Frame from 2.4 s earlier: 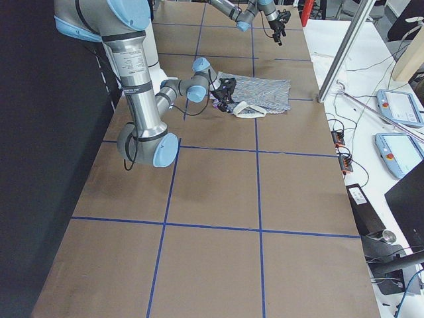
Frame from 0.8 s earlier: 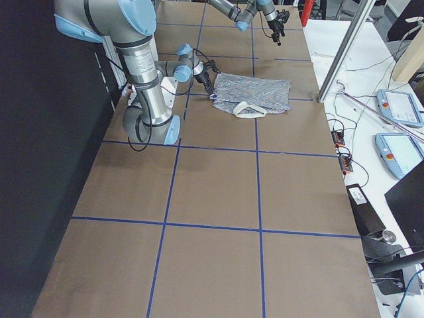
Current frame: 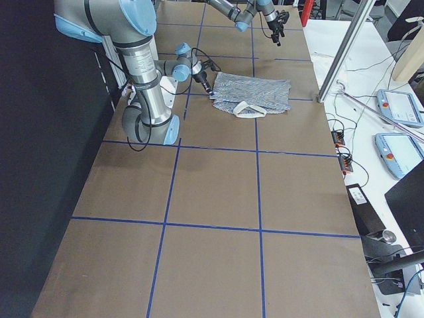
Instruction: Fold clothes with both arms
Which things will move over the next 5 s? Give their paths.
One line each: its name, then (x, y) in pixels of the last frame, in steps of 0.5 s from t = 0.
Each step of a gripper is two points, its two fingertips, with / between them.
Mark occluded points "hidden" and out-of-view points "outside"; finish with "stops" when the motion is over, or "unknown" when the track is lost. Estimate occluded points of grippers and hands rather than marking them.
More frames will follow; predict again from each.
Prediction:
robot's right gripper: (213, 94)/(213, 95) (214, 96)/(214, 96) (211, 107)/(211, 107) (206, 110)/(206, 113) (205, 105)/(205, 114) (218, 98)/(220, 107) (217, 99)/(218, 107) (214, 102)/(216, 105) (214, 104)/(215, 106) (215, 106)/(215, 106) (215, 111)/(215, 111)

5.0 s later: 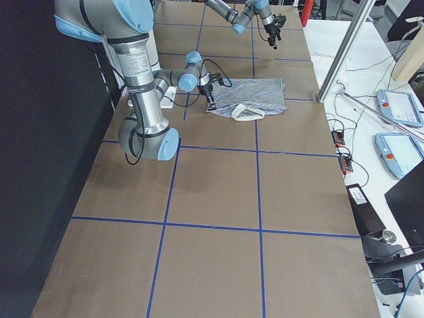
robot's right gripper: (215, 111)/(215, 111) (212, 115)/(212, 115) (213, 107)/(213, 113) (230, 100)/(231, 109) (242, 98)/(243, 107) (243, 104)/(245, 112) (246, 113)/(249, 121) (249, 118)/(252, 126) (253, 102)/(256, 110) (255, 104)/(258, 111) (255, 108)/(258, 114)

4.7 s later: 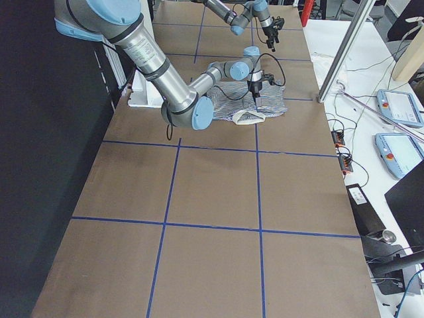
robot's left gripper: (277, 45)/(273, 53) (277, 45)/(273, 53) (277, 45)/(273, 53) (277, 45)/(274, 53) (277, 45)/(274, 52) (269, 47)/(266, 52) (237, 56)/(236, 57) (218, 72)/(220, 72) (213, 83)/(215, 83) (211, 85)/(213, 85) (210, 86)/(213, 87)
robot's right gripper: (256, 105)/(259, 113) (255, 109)/(258, 116) (259, 114)/(262, 120) (263, 126)/(267, 133) (264, 109)/(269, 118) (255, 103)/(256, 117) (244, 110)/(240, 127) (240, 109)/(233, 124) stops

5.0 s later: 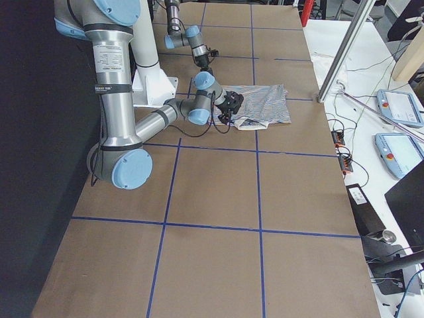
robot's right gripper: (240, 107)/(232, 122) (240, 107)/(233, 122) (240, 106)/(233, 121) (240, 106)/(233, 121) (240, 106)/(233, 121) (240, 106)/(233, 122) (240, 106)/(232, 122) (237, 103)/(231, 118) (229, 95)/(221, 106) (222, 102)/(215, 110) (219, 109)/(212, 116)

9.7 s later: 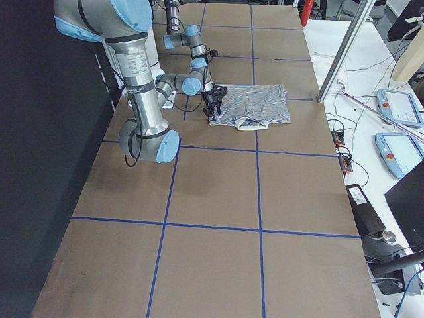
striped shirt with white collar: (249, 105) (249, 105) (250, 105) (250, 105) (249, 105) (249, 105) (249, 105) (250, 106) (250, 106) (245, 103) (237, 99)
robot's left gripper: (211, 87)/(211, 87) (211, 87)/(211, 87) (211, 87)/(211, 87) (211, 87)/(211, 87) (211, 87)/(211, 87) (211, 87)/(211, 87) (210, 87)/(211, 87) (210, 87)/(211, 87) (210, 87)/(211, 87) (210, 87)/(210, 87) (206, 74)/(206, 74)
robot's right gripper: (220, 114)/(215, 120) (219, 114)/(214, 120) (218, 116)/(216, 118) (217, 116)/(217, 117) (218, 116)/(215, 119) (219, 114)/(214, 120) (219, 115)/(214, 120) (219, 115)/(214, 121) (218, 117)/(215, 120) (218, 115)/(218, 116) (217, 100)/(217, 100)

